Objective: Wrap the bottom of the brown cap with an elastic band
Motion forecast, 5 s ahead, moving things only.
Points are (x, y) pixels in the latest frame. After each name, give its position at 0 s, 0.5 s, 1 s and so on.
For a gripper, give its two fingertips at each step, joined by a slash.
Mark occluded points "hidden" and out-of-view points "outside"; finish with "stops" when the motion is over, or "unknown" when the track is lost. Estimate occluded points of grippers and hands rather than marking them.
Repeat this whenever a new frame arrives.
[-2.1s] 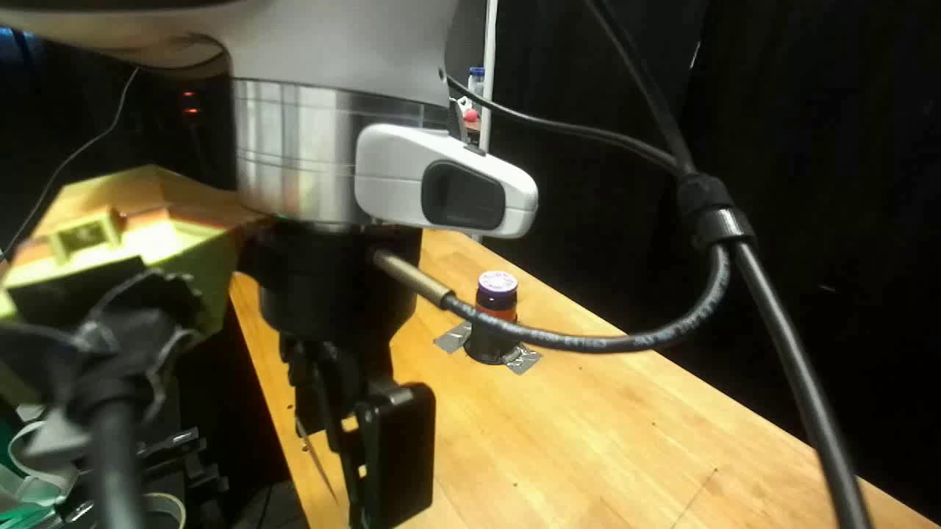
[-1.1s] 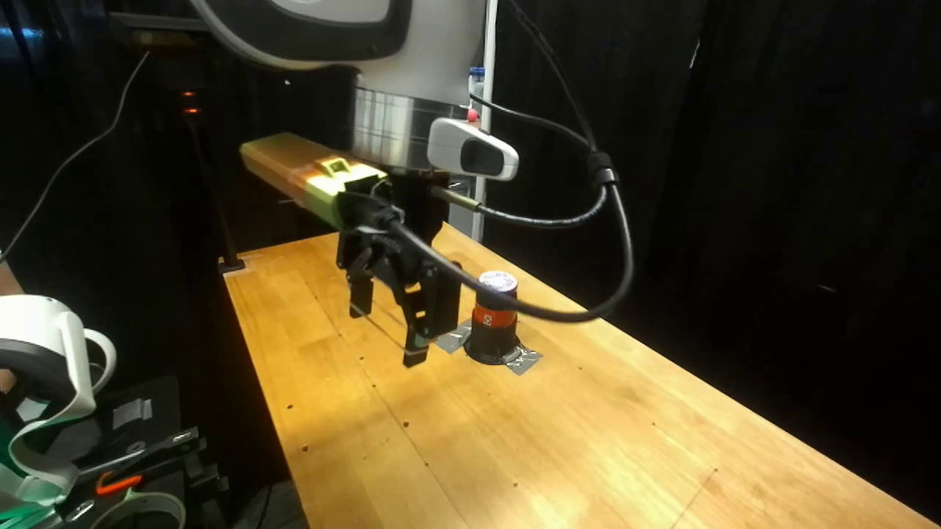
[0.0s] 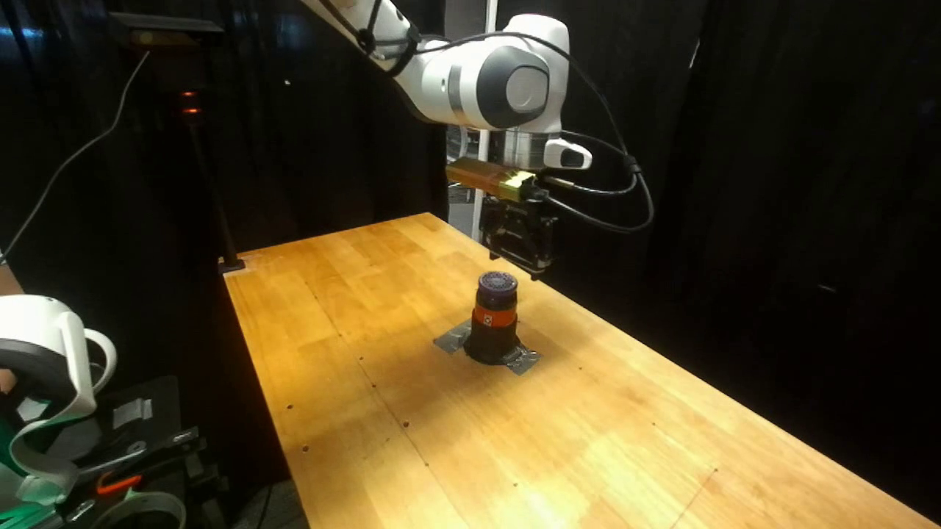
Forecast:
elastic band: (513, 264) (513, 272) (512, 279) (511, 285) (501, 290) (490, 294) (488, 296) (485, 300) (476, 306) (471, 311) (479, 308)
gripper: (536, 278)/(496, 259) (543, 300)/(506, 277) (532, 308)/(496, 283) (526, 307)/(490, 282) (518, 307)/(482, 282) (507, 314)/(471, 288) (507, 315)/(472, 289) (500, 322)/(465, 293) (492, 325)/(460, 295) (478, 334)/(447, 302) (488, 333)/(456, 301)

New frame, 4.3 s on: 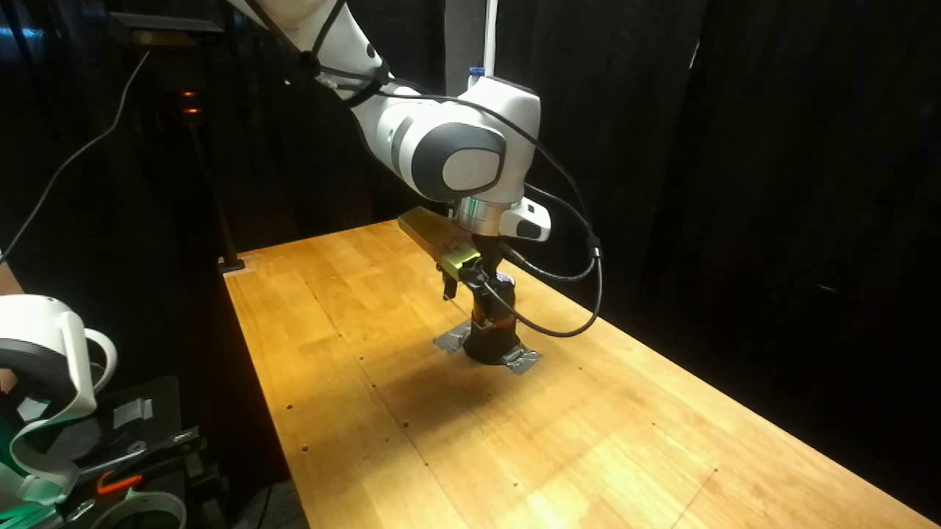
elastic band: (469, 312) (476, 309) (484, 306) (491, 303) (498, 300) (500, 298) (499, 296) (498, 298) (497, 299) (494, 303) (491, 307)
gripper: (481, 331)/(449, 300) (483, 336)/(451, 304) (492, 326)/(459, 297) (505, 317)/(471, 291) (517, 313)/(480, 291) (521, 305)/(483, 286) (522, 301)/(482, 283) (528, 302)/(487, 286) (524, 307)/(483, 290) (510, 327)/(469, 304) (497, 332)/(461, 310)

